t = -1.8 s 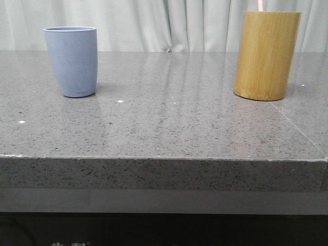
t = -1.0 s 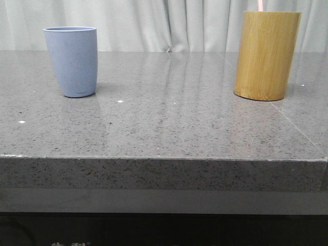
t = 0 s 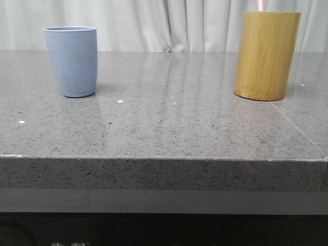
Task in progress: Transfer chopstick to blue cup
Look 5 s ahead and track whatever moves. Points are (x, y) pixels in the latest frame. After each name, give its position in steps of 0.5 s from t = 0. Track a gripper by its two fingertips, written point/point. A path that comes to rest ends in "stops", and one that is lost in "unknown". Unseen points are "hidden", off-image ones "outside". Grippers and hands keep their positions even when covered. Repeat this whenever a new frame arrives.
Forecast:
blue cup: (73, 61) (73, 61) (73, 61) (73, 61) (73, 61) (73, 61) (73, 61) (74, 60) (118, 43) (174, 45) (191, 61)
black gripper: outside outside outside outside outside outside (28, 39)/(77, 40) (40, 42)/(65, 41) (93, 28)/(101, 26) (151, 31)/(159, 29) (169, 45)/(176, 44)

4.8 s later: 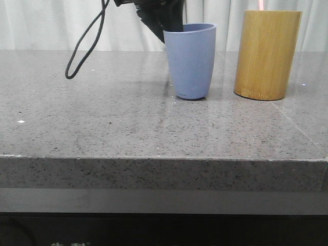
pink chopstick: (263, 31) (263, 31) (263, 31) (263, 31) (263, 31) (263, 31) (263, 31) (265, 29) (282, 5) hidden hidden

